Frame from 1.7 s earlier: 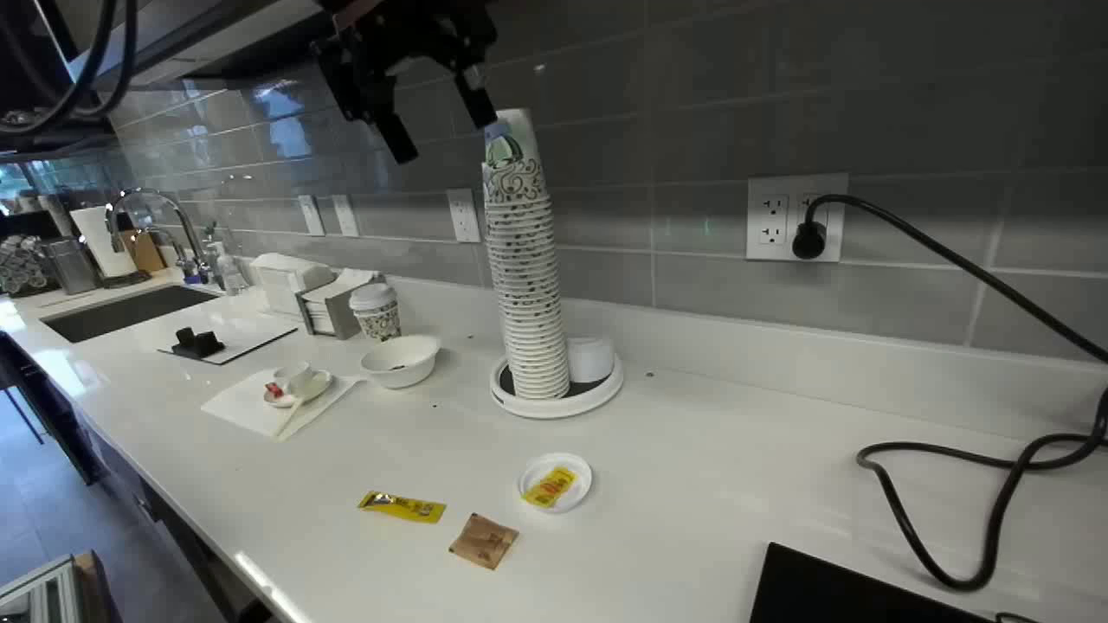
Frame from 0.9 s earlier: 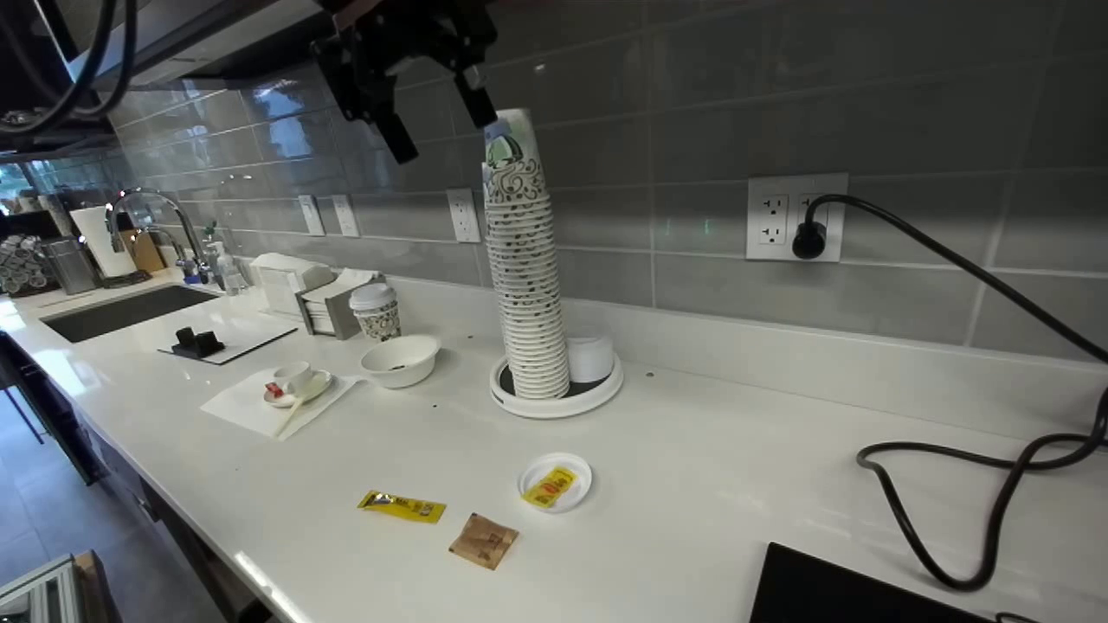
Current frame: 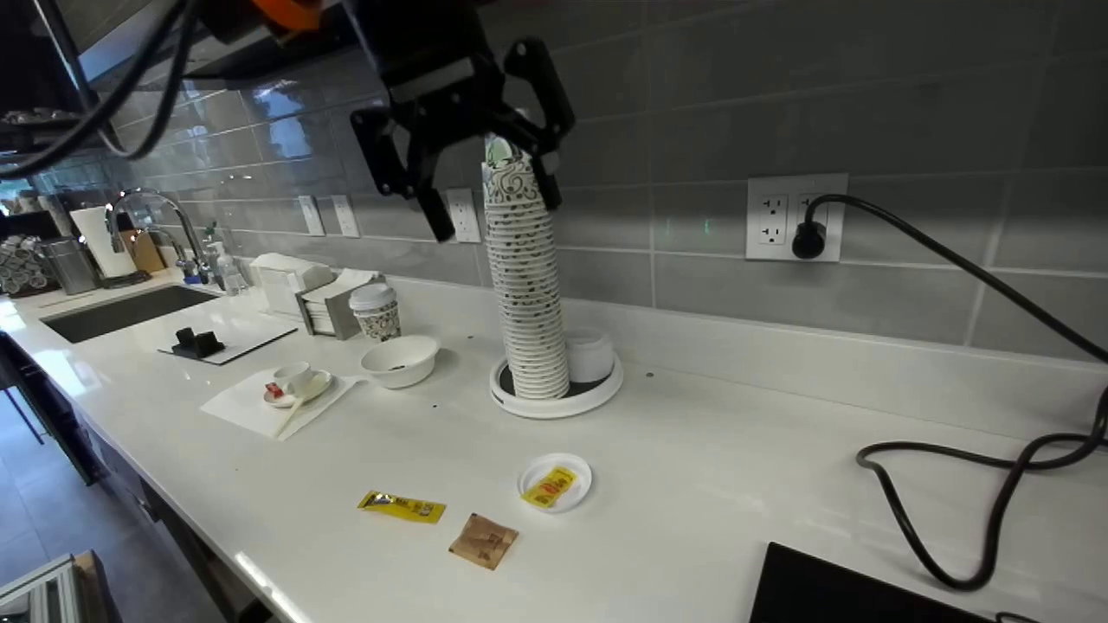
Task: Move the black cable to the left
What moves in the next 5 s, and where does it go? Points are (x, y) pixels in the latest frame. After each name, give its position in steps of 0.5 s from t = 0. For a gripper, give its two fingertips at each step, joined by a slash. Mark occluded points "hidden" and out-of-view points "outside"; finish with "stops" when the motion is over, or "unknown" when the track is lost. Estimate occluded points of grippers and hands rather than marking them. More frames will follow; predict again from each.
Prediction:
gripper: (555, 208)/(454, 238) (630, 328)/(518, 365) (688, 414)/(592, 464) (746, 465)/(660, 520) (750, 461)/(669, 517) (787, 499)/(731, 567) (819, 547)/(773, 619) (833, 600)/outside outside outside outside

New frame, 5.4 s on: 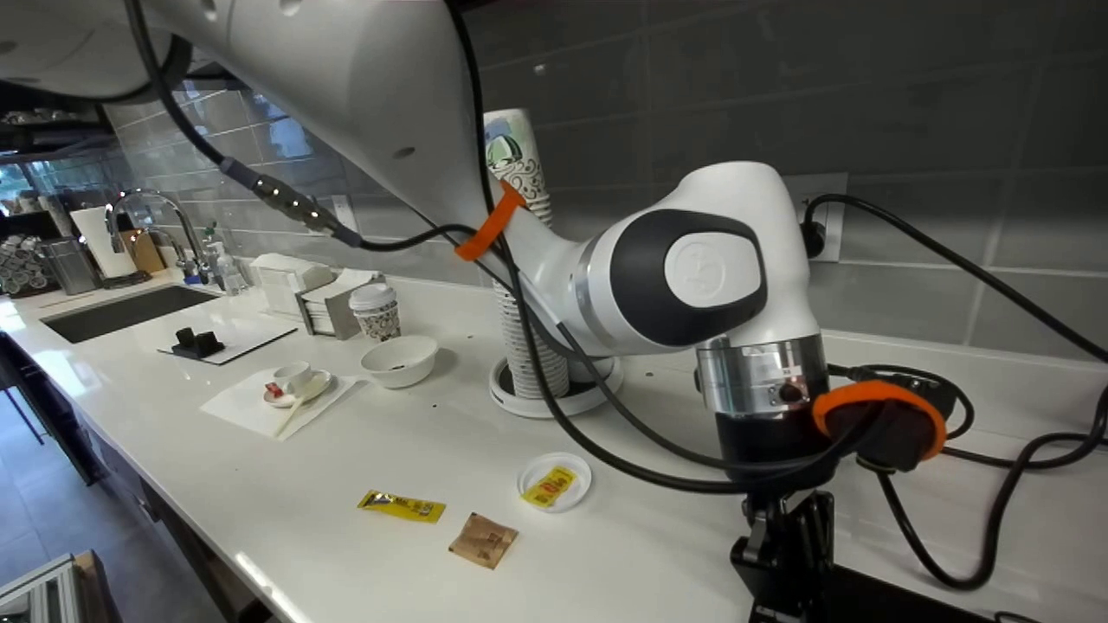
black cable with white tag: (1014, 618) (878, 564) (870, 537) (869, 536) (858, 536) (857, 536) (866, 541) (891, 551) (904, 559) stops
gripper: outside (754, 524)/(746, 533) (711, 446)/(703, 453) (677, 419)/(669, 427) (633, 407)/(624, 413) (603, 390)/(595, 396) (596, 374)/(588, 379) (662, 385)/(652, 391) (720, 422)/(707, 427) (716, 426)/(704, 429) (702, 425)/(690, 428)

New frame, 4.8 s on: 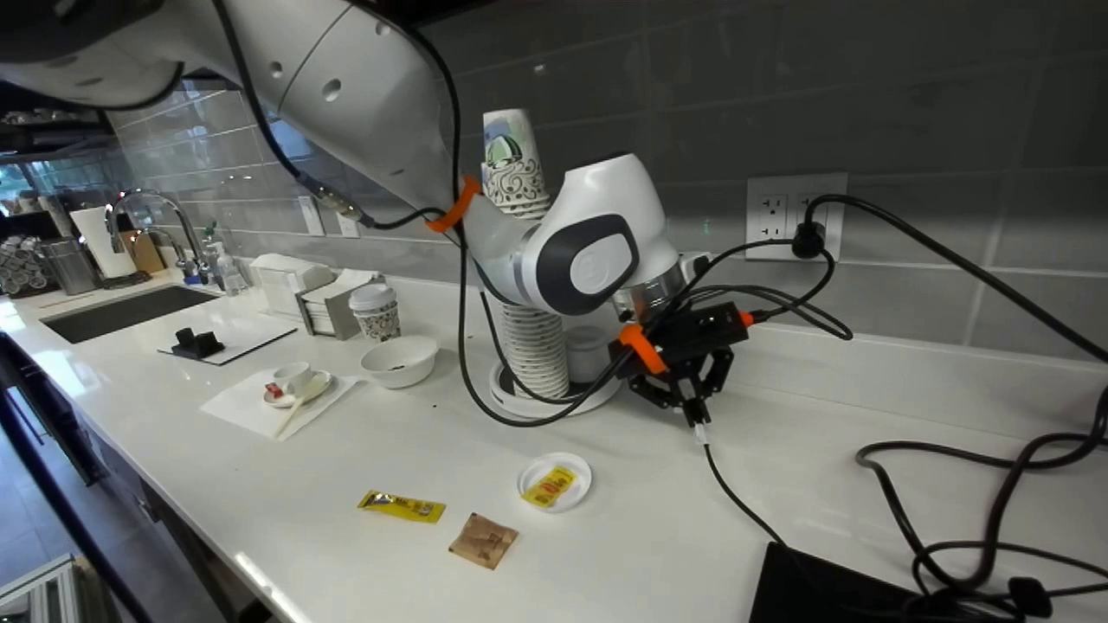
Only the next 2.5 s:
gripper: (705, 421)/(693, 424) (711, 426)/(689, 433) (733, 406)/(674, 427) (741, 409)/(678, 451) (672, 397)/(625, 457) (606, 332)/(575, 394)

